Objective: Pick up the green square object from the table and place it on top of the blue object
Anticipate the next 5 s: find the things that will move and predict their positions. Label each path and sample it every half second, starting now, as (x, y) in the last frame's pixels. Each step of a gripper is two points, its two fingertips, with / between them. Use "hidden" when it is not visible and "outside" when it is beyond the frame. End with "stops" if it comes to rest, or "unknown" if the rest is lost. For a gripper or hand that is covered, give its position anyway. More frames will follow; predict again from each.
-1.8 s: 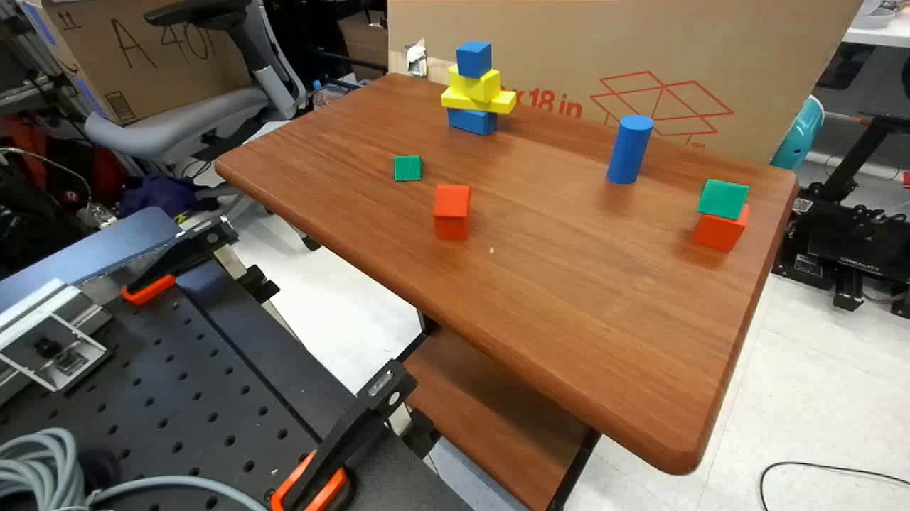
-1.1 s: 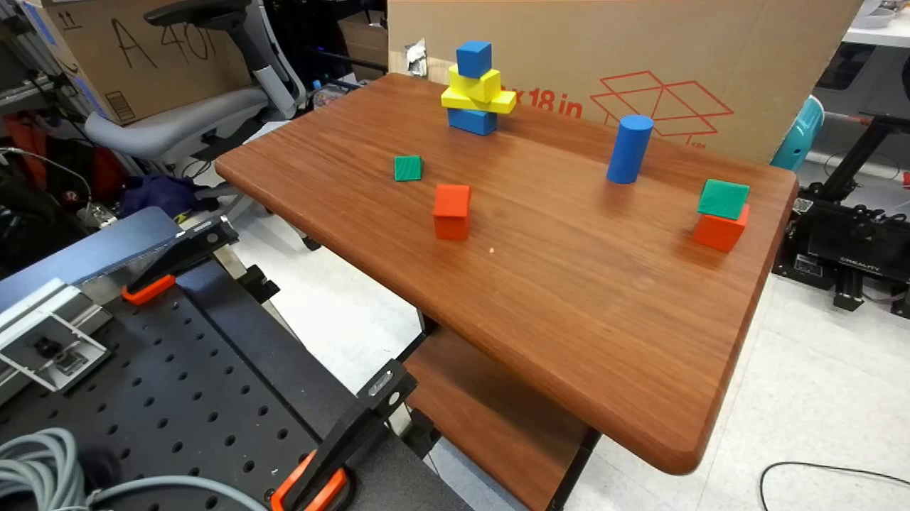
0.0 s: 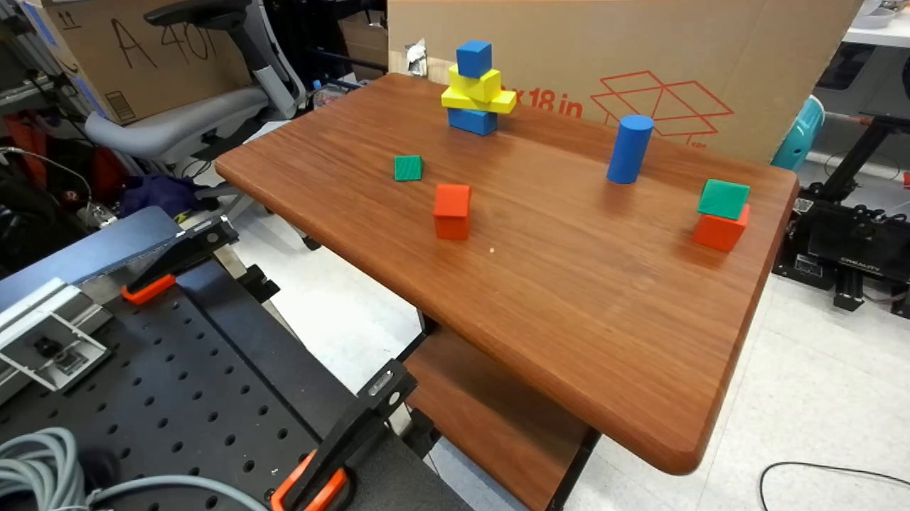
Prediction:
gripper: outside outside (394, 7)/(301, 20) (439, 86)/(350, 89) (449, 135)/(371, 133) (444, 170)/(373, 166) (433, 177)/(388, 175) (415, 172)/(389, 172) (395, 73)/(367, 73) outside outside

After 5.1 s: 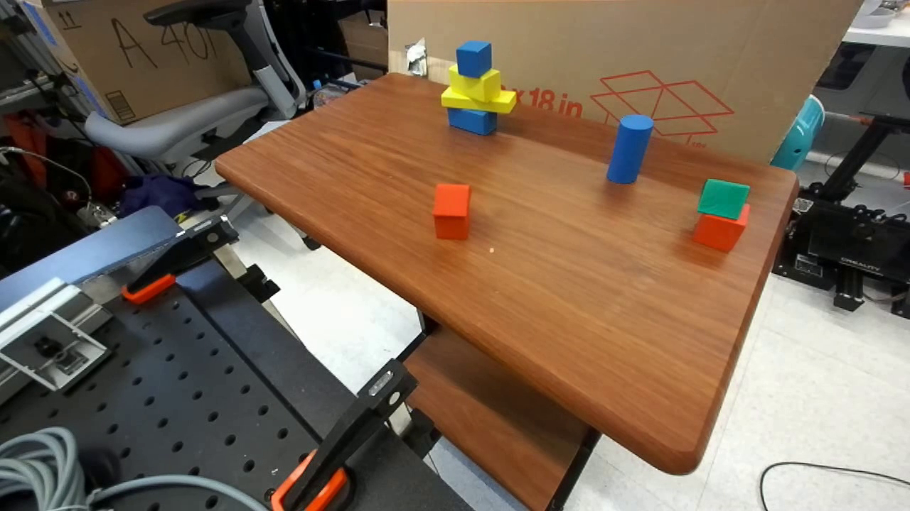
small green block: hidden hidden hidden (670, 24) (650, 62) (644, 91) (641, 107) (639, 111) (635, 114) stops
gripper: outside outside outside (690, 44)/(652, 36) (663, 83)/(627, 73) (660, 112)/(627, 101) (657, 125)/(626, 114) (654, 128)/(623, 117) (650, 130)/(621, 119) (646, 132)/(600, 115) (684, 83)/(594, 59)

